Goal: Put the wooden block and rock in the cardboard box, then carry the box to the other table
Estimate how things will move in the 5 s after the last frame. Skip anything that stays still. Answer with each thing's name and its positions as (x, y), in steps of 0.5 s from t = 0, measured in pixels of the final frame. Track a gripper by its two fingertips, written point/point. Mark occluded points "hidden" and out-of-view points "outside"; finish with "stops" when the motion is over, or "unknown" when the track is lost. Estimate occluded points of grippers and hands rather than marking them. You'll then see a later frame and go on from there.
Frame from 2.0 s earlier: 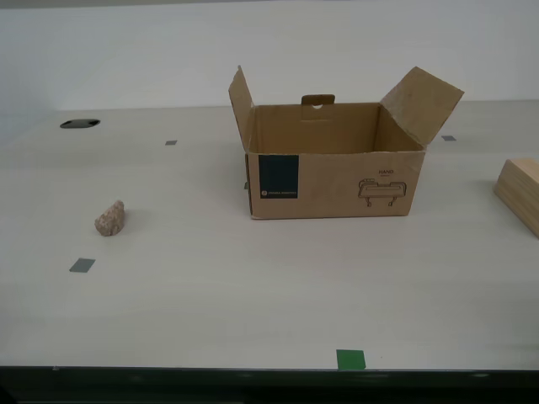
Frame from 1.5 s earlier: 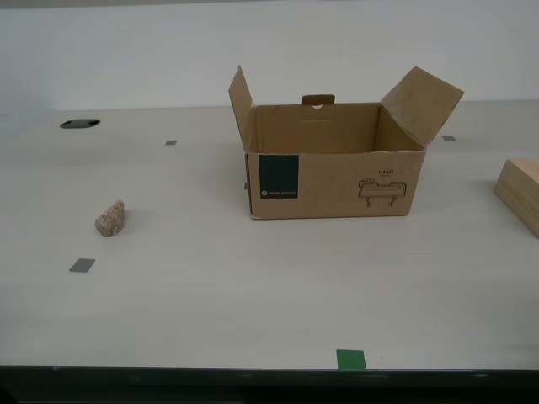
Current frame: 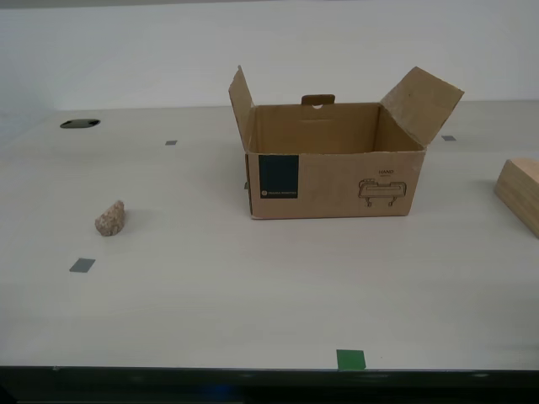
left gripper: outside outside outside outside outside outside (0, 15)/(44, 3) (16, 81)/(76, 71) (34, 124)/(91, 114) (31, 128)/(88, 119) (31, 128)/(88, 120)
right gripper: outside outside outside outside outside outside outside (537, 101)/(537, 104) (533, 141)/(537, 144) (511, 184)/(537, 186) (502, 203)/(537, 204)

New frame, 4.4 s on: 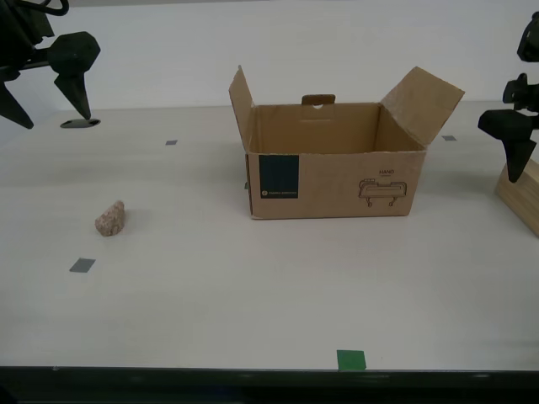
left gripper: (31, 128)/(88, 119) (31, 128)/(88, 120) (32, 131)/(89, 122) (37, 144)/(93, 135) (62, 136)/(119, 133) (75, 173)/(131, 173) (74, 196)/(131, 196) (79, 201)/(135, 200) (84, 206)/(138, 204) (85, 208)/(139, 206) (86, 217)/(140, 215)
right gripper: (513, 182)/(537, 183) (502, 201)/(537, 202) (503, 212)/(537, 213) stops

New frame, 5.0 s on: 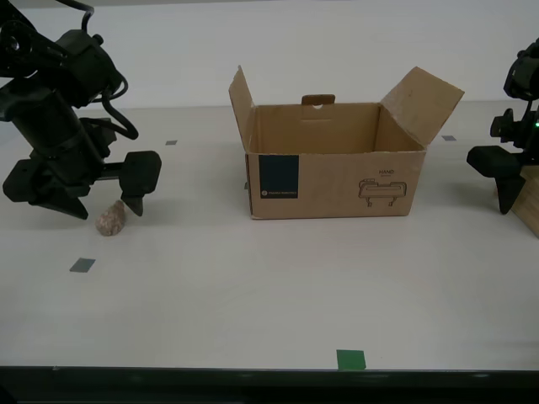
left gripper: (86, 218)/(140, 215) (82, 223)/(138, 219) (79, 226)/(136, 223) (81, 226)/(137, 222) (82, 226)/(138, 221) (81, 229)/(137, 224) (81, 229)/(137, 224) (82, 229)/(136, 223) (89, 228)/(129, 224) (96, 234)/(131, 232) (97, 231)/(132, 230)

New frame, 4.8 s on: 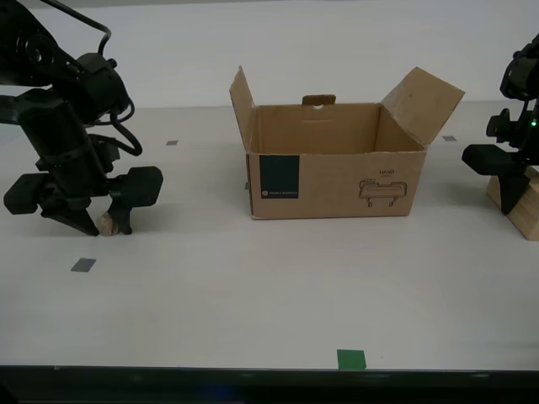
small brown rock: (110, 219) (110, 219) (113, 220) (118, 174) (124, 128) (133, 80) (168, 25) (227, 0) hidden hidden (290, 40)
wooden block: (522, 198) (522, 198) (522, 198) (528, 146) (534, 94) (537, 52) hidden hidden hidden hidden (426, 7)
left gripper: (97, 235)/(130, 233) (98, 223)/(135, 225) (103, 222)/(129, 226) (108, 175)/(135, 180) (114, 129)/(141, 134) (123, 80)/(151, 85) (146, 31)/(174, 35) outside outside outside (291, 45)/(305, 47)
right gripper: (504, 215)/(537, 214) (504, 215)/(537, 214) (504, 215)/(537, 214) (517, 164)/(537, 163) (529, 113)/(537, 113) (537, 72)/(537, 72) outside outside outside outside (401, 0)/(404, 5)

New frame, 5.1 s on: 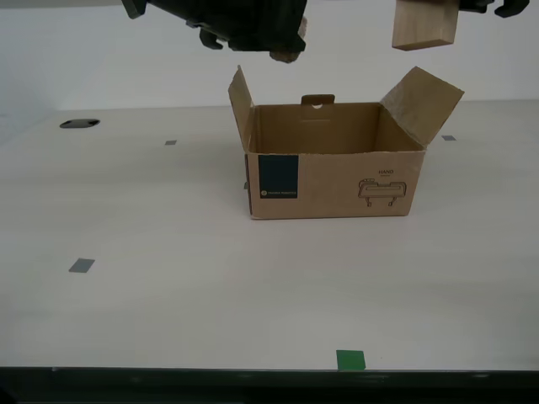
small brown rock: (290, 40) (300, 45) (302, 57) (301, 58) (300, 59) (299, 60) hidden hidden hidden hidden hidden
wooden block: (426, 7) (399, 32) (392, 50) (391, 50) (391, 50) (392, 68) (399, 150) (404, 150) stops
open cardboard box: (334, 157) (334, 157) (334, 157) (334, 157) (334, 157) (336, 157) (343, 157) (349, 157) stops
left gripper: (291, 45)/(305, 47) (302, 51)/(316, 53) (303, 62)/(318, 65) (303, 63)/(317, 65) (302, 64)/(316, 66) (300, 65)/(317, 66) (293, 66)/(323, 64) (285, 67)/(327, 61) (275, 66)/(321, 55) outside outside
right gripper: (401, 0)/(404, 5) (372, 34)/(380, 40) (365, 55)/(374, 58) (364, 55)/(374, 58) (364, 55)/(373, 59) (363, 55)/(376, 59) (357, 52)/(389, 62) (355, 47)/(391, 59) (355, 32)/(393, 47) outside outside

